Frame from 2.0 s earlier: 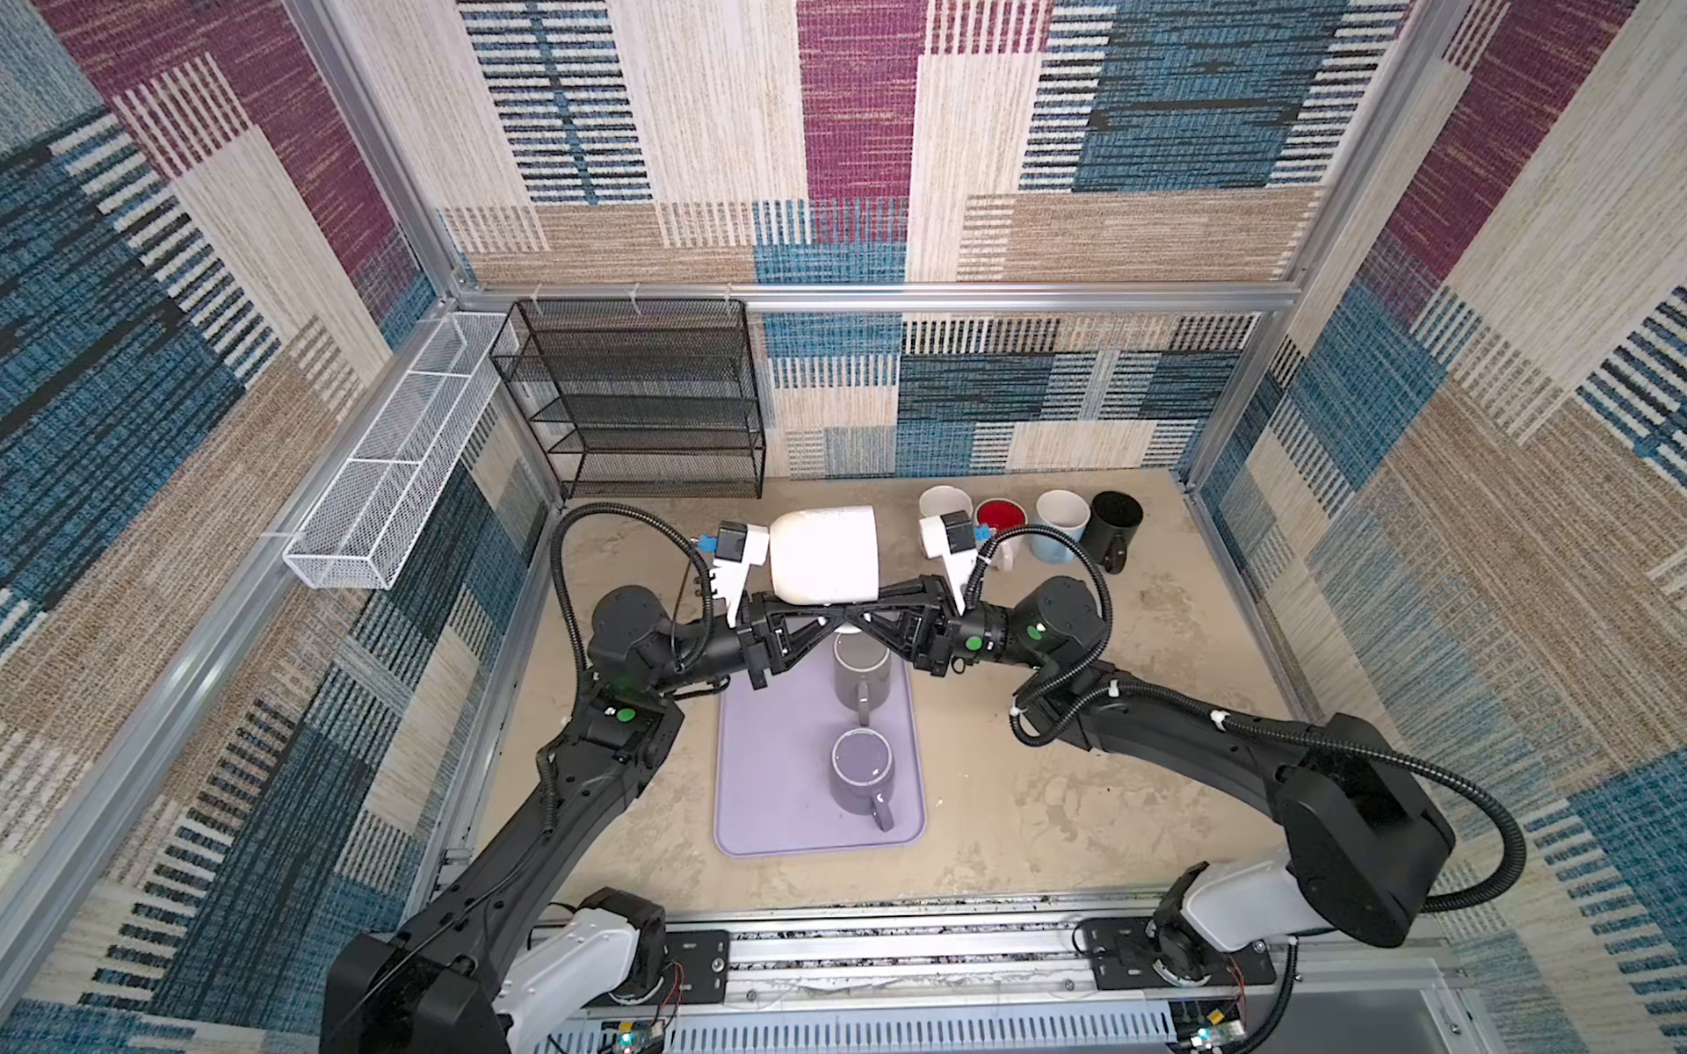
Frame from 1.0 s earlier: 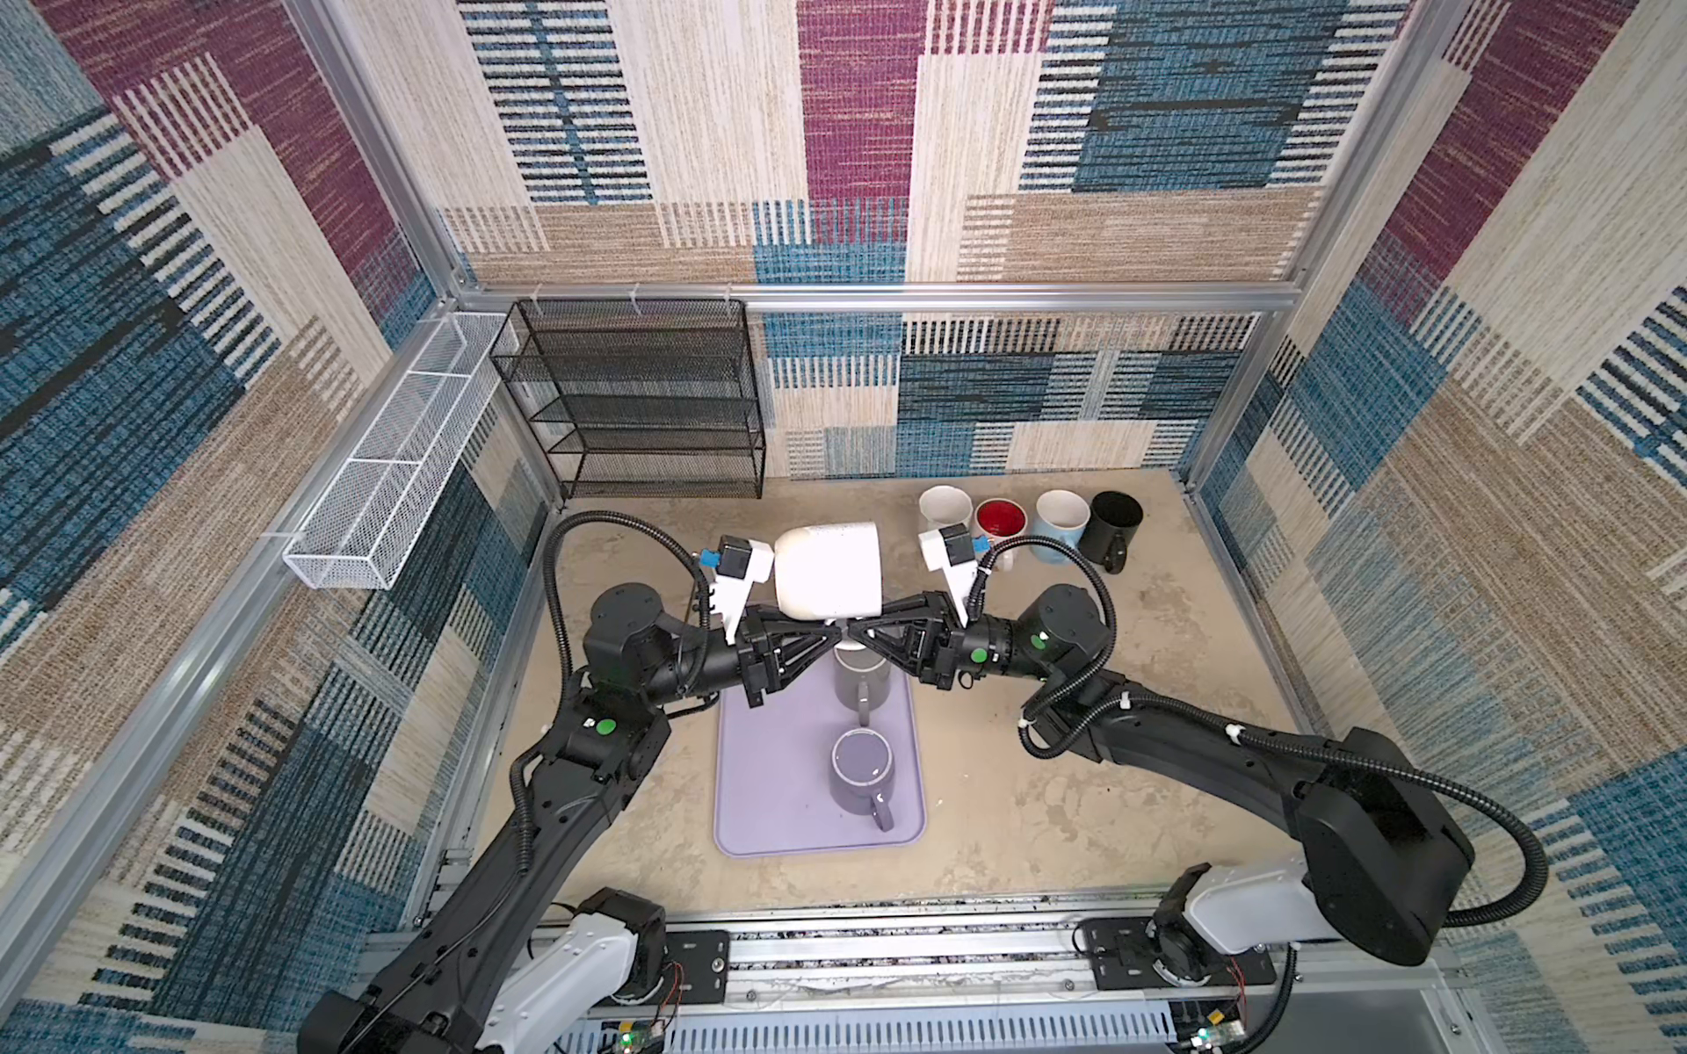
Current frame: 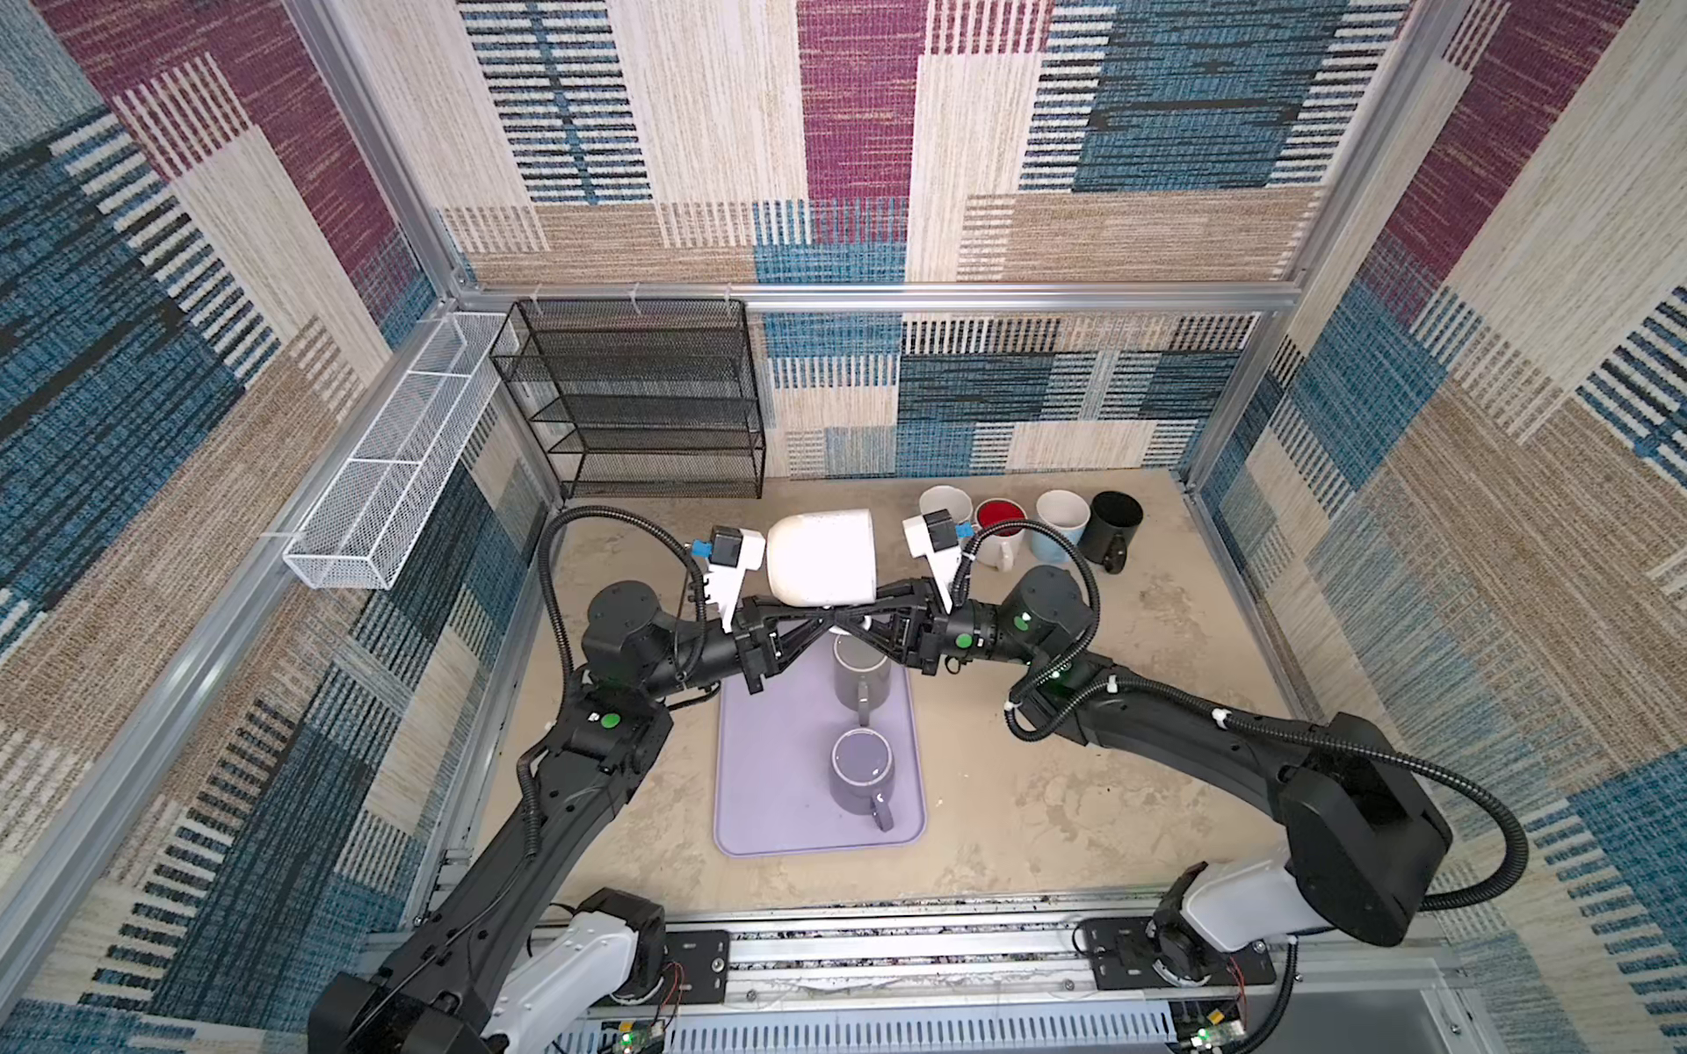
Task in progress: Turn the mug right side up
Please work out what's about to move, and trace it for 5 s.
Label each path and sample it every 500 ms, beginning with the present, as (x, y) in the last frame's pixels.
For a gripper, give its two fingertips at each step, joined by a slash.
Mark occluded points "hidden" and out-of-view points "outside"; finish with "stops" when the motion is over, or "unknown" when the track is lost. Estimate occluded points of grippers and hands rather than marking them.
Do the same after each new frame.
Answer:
white mug: (822, 559) (824, 564) (825, 571) (834, 565) (842, 537) (858, 515) (854, 503) (858, 508) (874, 515) (888, 516) (889, 519)
robot's left gripper: (833, 615)/(836, 618) (835, 618)/(837, 622) (832, 626)/(835, 631) (814, 618)/(830, 638) (801, 619)/(819, 637) (790, 621)/(812, 635) (800, 631)/(820, 645) (811, 642)/(827, 656) stops
robot's right gripper: (835, 615)/(835, 607) (830, 619)/(830, 613) (835, 627)/(835, 620) (843, 620)/(843, 615) (845, 596)/(849, 591) (861, 563)/(869, 560) (859, 545)/(869, 543) (861, 548)/(871, 546) (873, 548)/(883, 547) (892, 550)/(902, 550) (891, 552)/(901, 552)

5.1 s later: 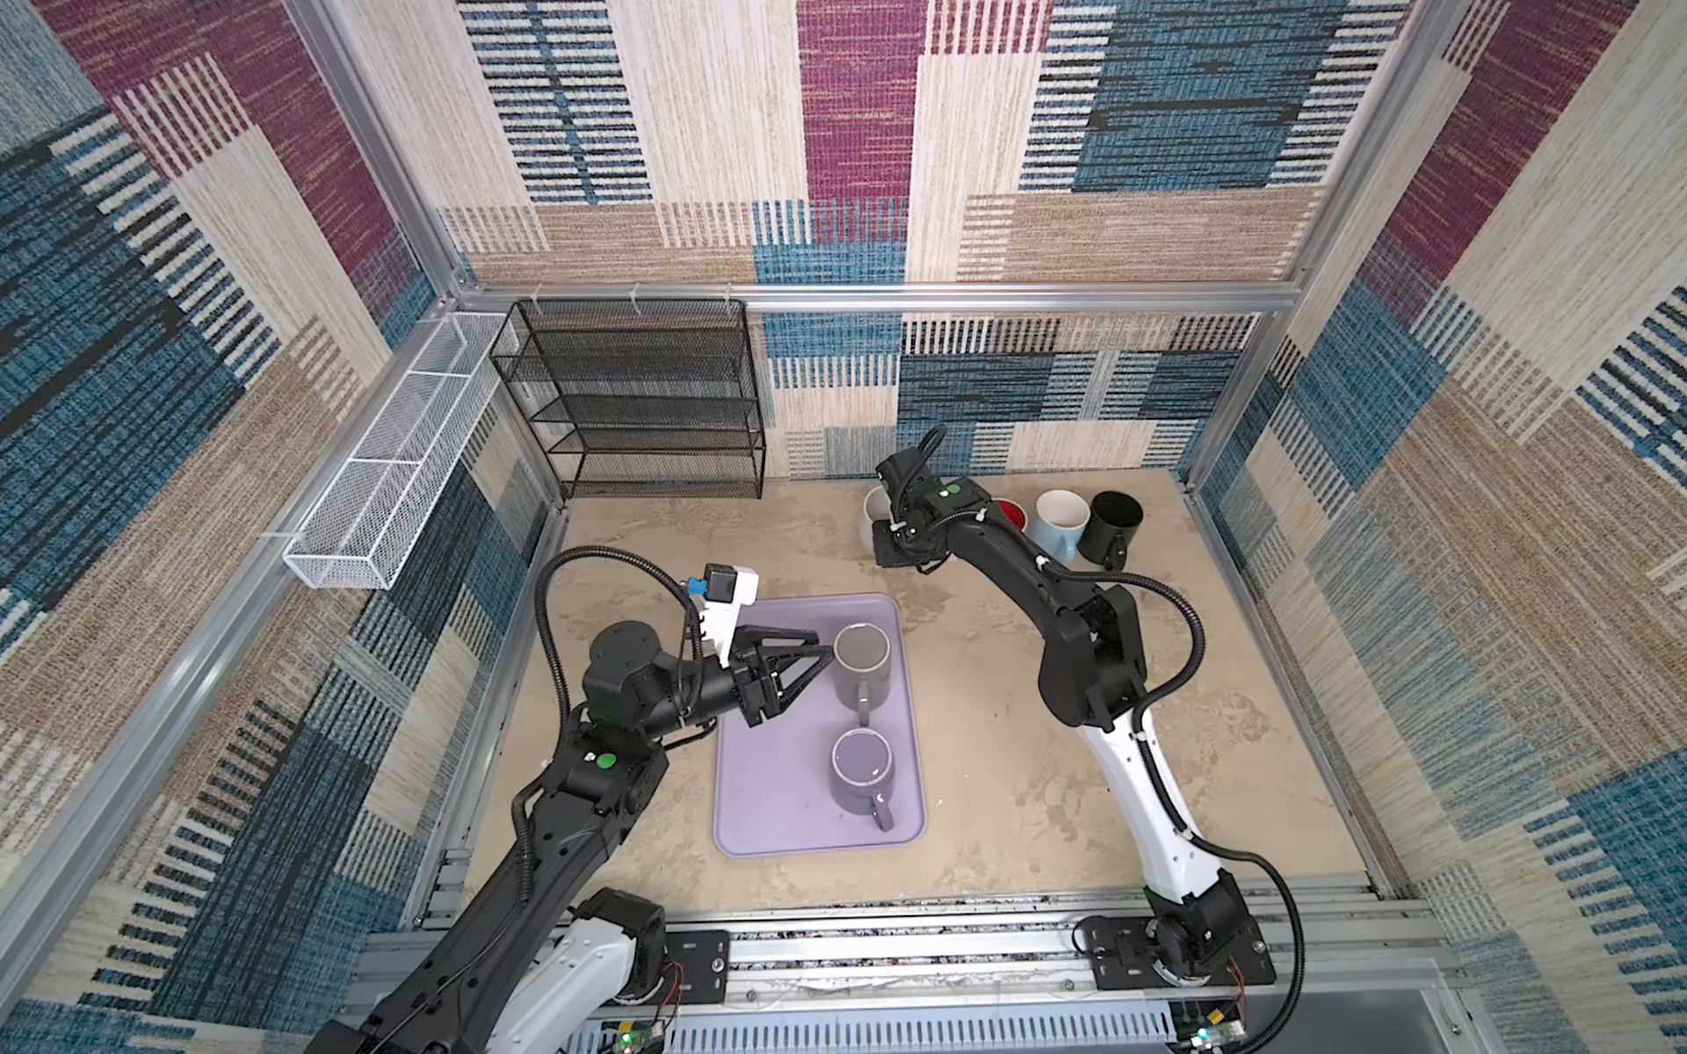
robot's left gripper: (817, 638)/(831, 653) (816, 641)/(830, 656) (815, 645)/(829, 660) (814, 646)/(828, 661) (814, 645)/(828, 661) (813, 646)/(827, 661) (810, 645)/(827, 661) (803, 645)/(823, 657) (786, 667)/(810, 668) (812, 687)/(840, 690) (830, 689)/(858, 695)
robot's right gripper: (890, 553)/(900, 552) (885, 557)/(895, 556) (877, 560)/(887, 560) (872, 554)/(893, 553) (873, 555)/(884, 555) (871, 550)/(890, 550) (870, 535)/(892, 535) (881, 534)/(905, 532) (914, 591)/(938, 586) (931, 644)/(955, 640) (943, 644)/(966, 641)

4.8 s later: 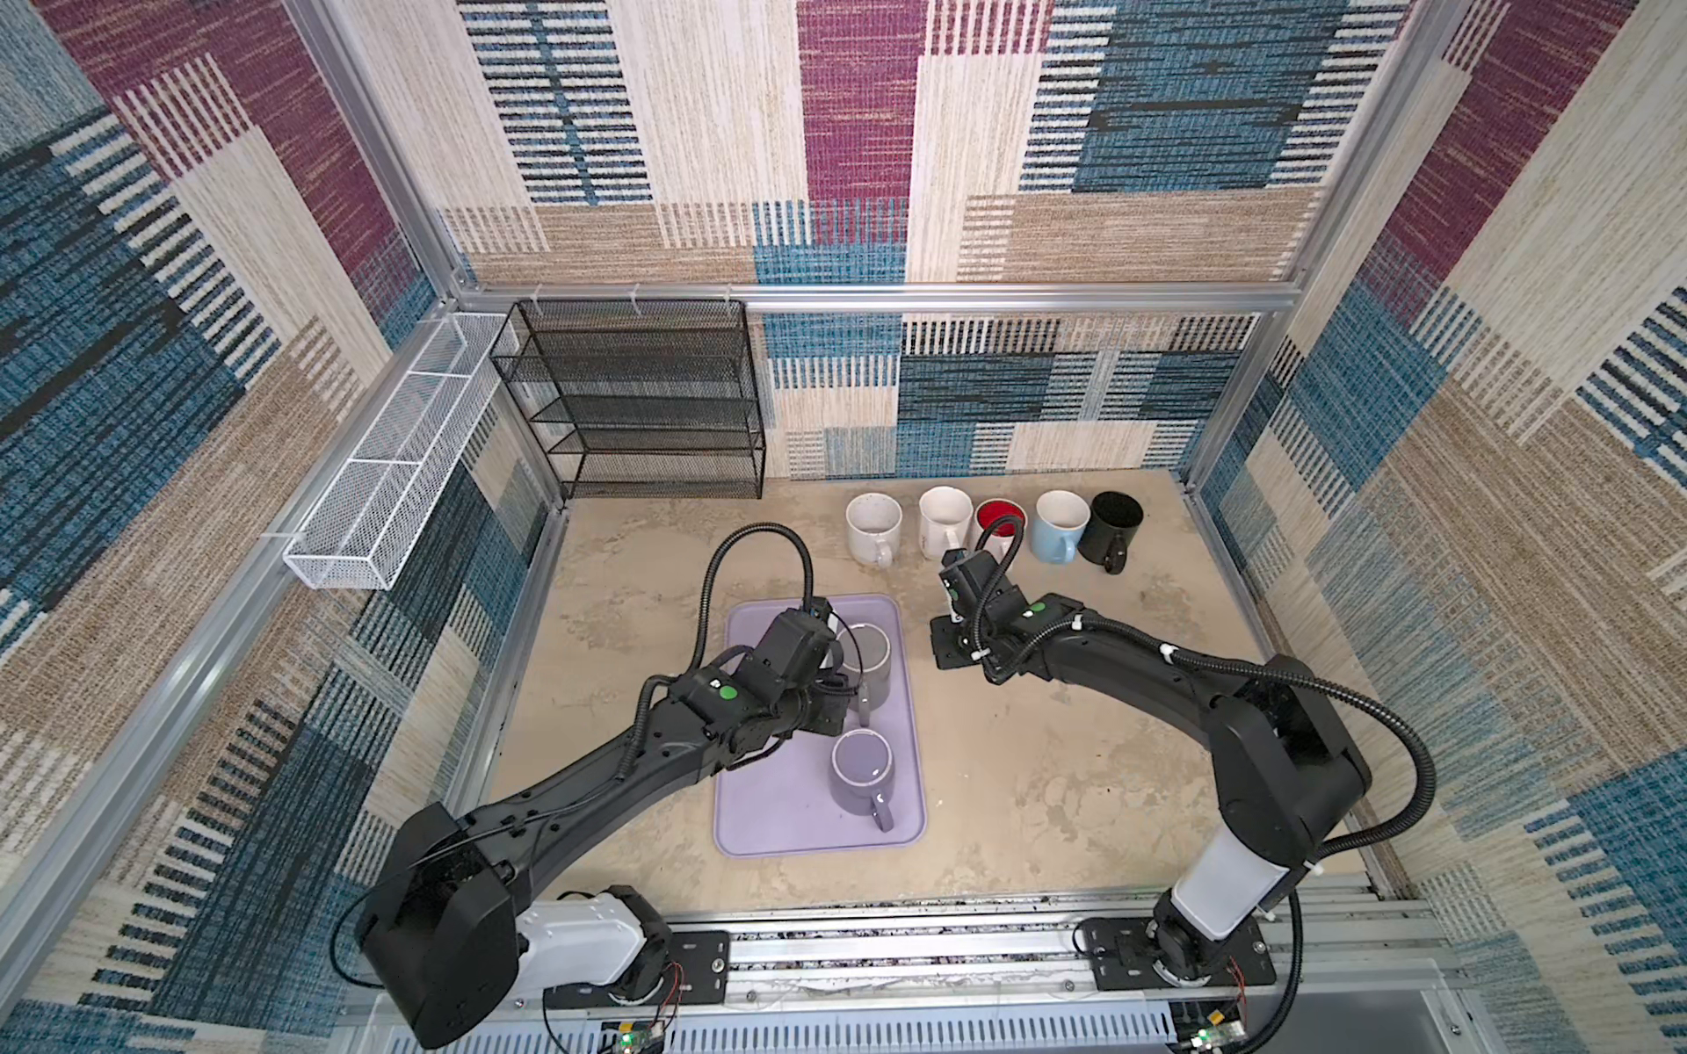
robot's left gripper: (820, 691)/(849, 696) (840, 692)/(866, 698) (863, 702)/(888, 707) (875, 685)/(899, 690) (788, 671)/(815, 673) (766, 680)/(792, 681) stops
robot's right gripper: (936, 641)/(960, 638) (942, 649)/(965, 646) (941, 649)/(963, 646) (934, 651)/(956, 647) (880, 668)/(903, 659) (860, 671)/(885, 661) (871, 682)/(895, 670) (866, 700)/(889, 687) (861, 691)/(879, 680) stops

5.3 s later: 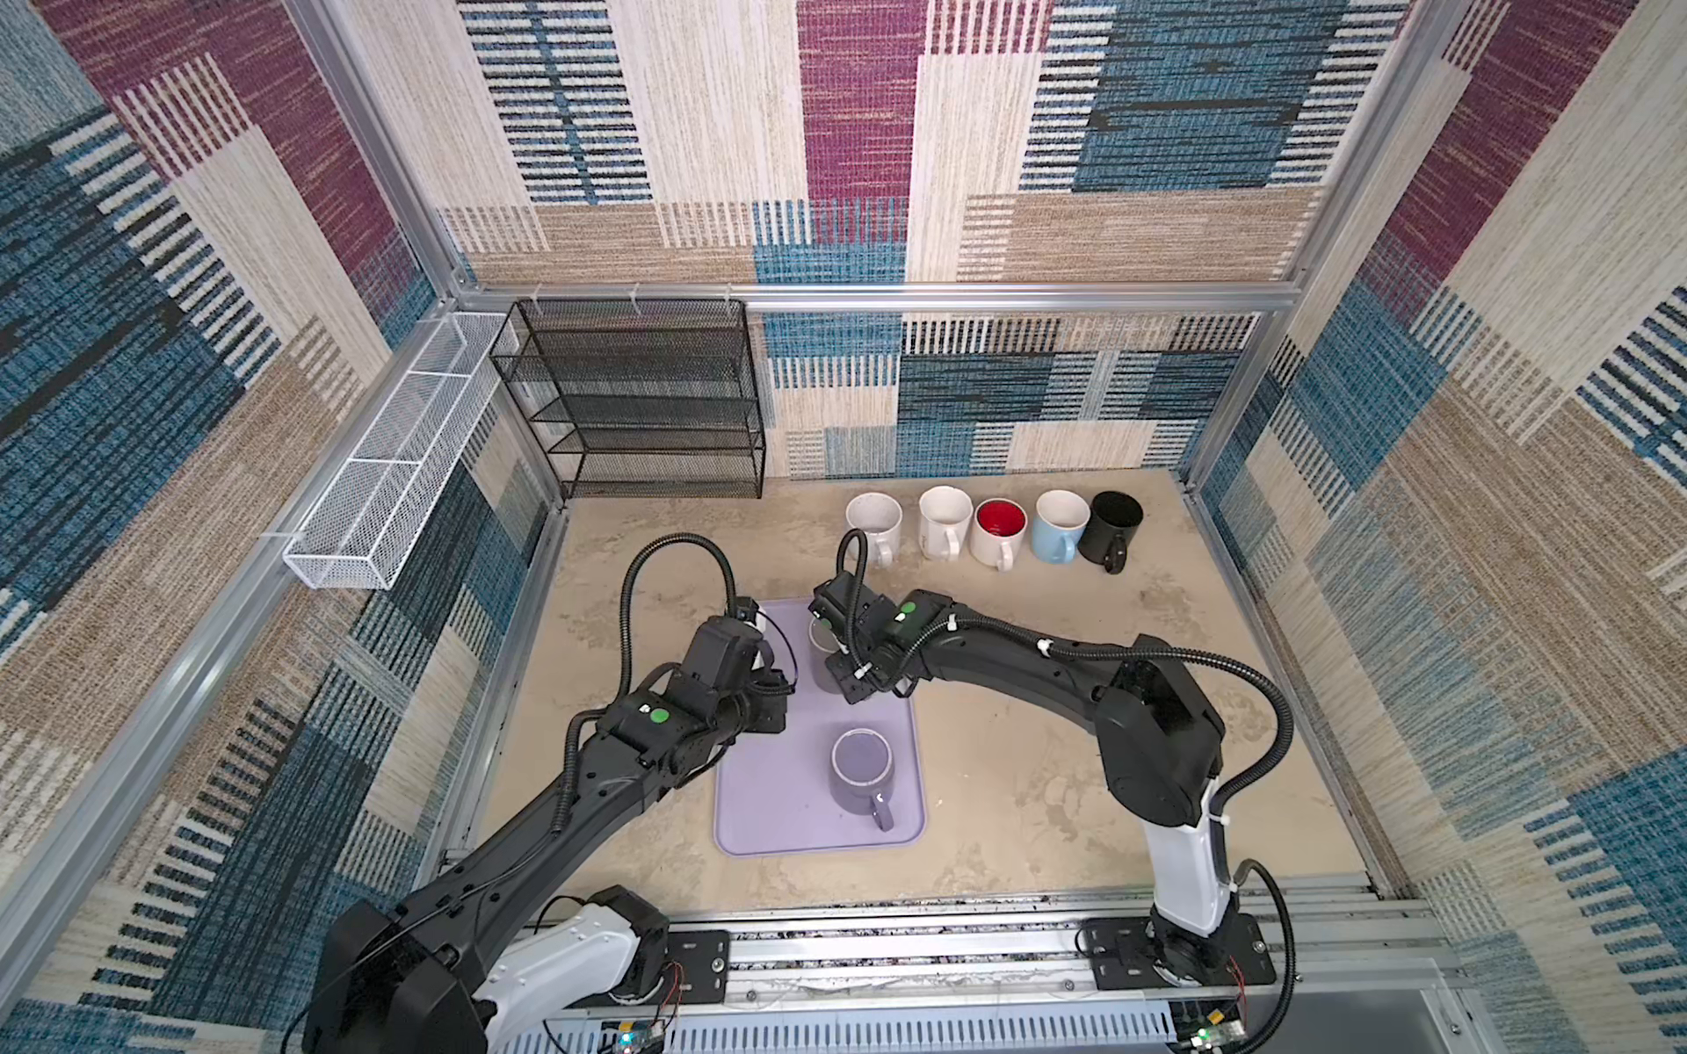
tall grey mug: (836, 653) (843, 649) (851, 632) (852, 607) (851, 583) (842, 557) (829, 538) (823, 526) stops
robot's left gripper: (760, 687)/(786, 687) (760, 687)/(786, 688) (758, 683)/(785, 683) (753, 682)/(780, 682) (762, 662)/(787, 661) (774, 640)/(792, 639) (788, 615)/(800, 616) (800, 586)/(809, 589) (806, 573)/(812, 577) stops
robot's right gripper: (852, 674)/(864, 667) (855, 669)/(863, 664) (873, 651)/(882, 647) (865, 635)/(872, 632) (866, 615)/(872, 613) (855, 591)/(860, 589) (846, 572)/(848, 570) (842, 561)/(844, 558) (836, 563)/(836, 560) stops

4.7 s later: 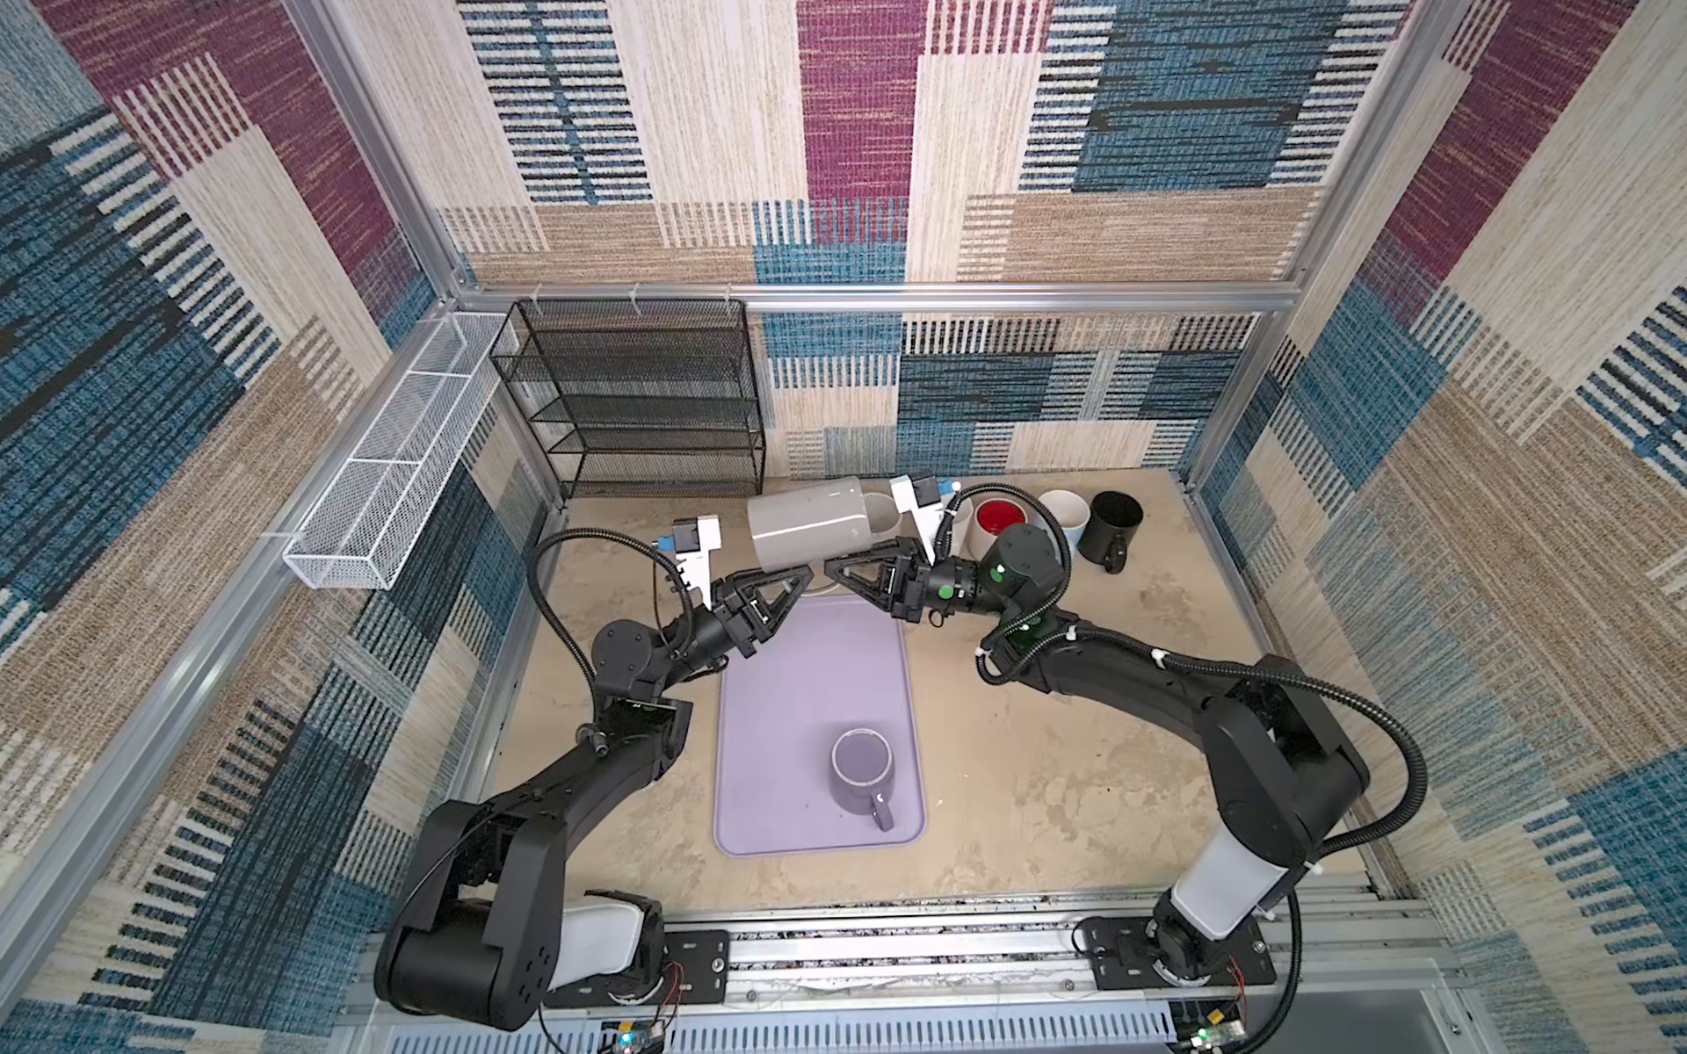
robot's right gripper: (826, 569)/(826, 565) (825, 571)/(825, 567) (824, 573)/(823, 568) (822, 574)/(822, 569) (827, 587)/(825, 577) (850, 594)/(850, 583) (877, 594)/(880, 585) (890, 605)/(894, 597) (896, 606)/(901, 599) stops

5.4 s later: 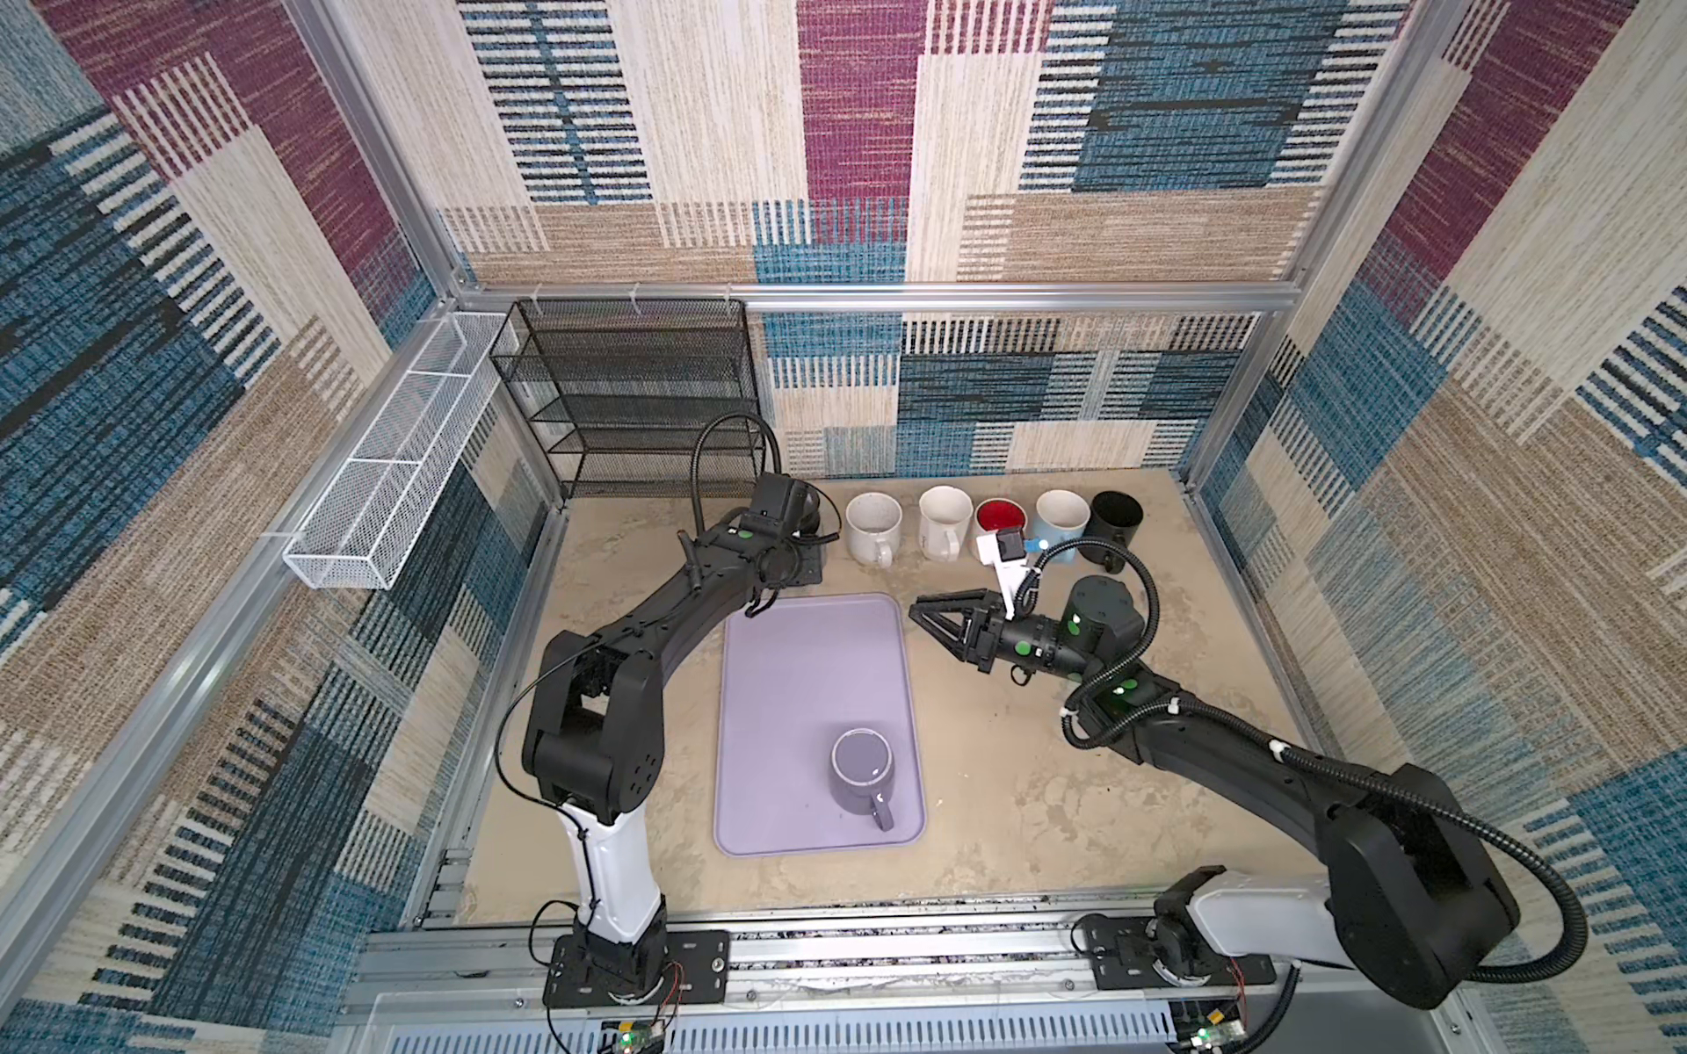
robot's left gripper: (796, 562)/(804, 562) (807, 552)/(815, 552) (811, 550)/(819, 550) (812, 555)/(820, 555) (812, 552)/(819, 552) (806, 551)/(821, 551) (792, 549)/(832, 549) (770, 574)/(816, 574) (730, 628)/(780, 625) (721, 634)/(772, 629) (716, 633)/(766, 628)
robot's right gripper: (912, 610)/(917, 603) (917, 612)/(923, 605) (925, 613)/(931, 605) (931, 618)/(938, 609) (932, 619)/(939, 611) (933, 620)/(939, 612) (933, 621)/(940, 613) (934, 639)/(945, 633) (908, 737)/(923, 728) (894, 796)/(911, 784) (871, 808)/(891, 796)

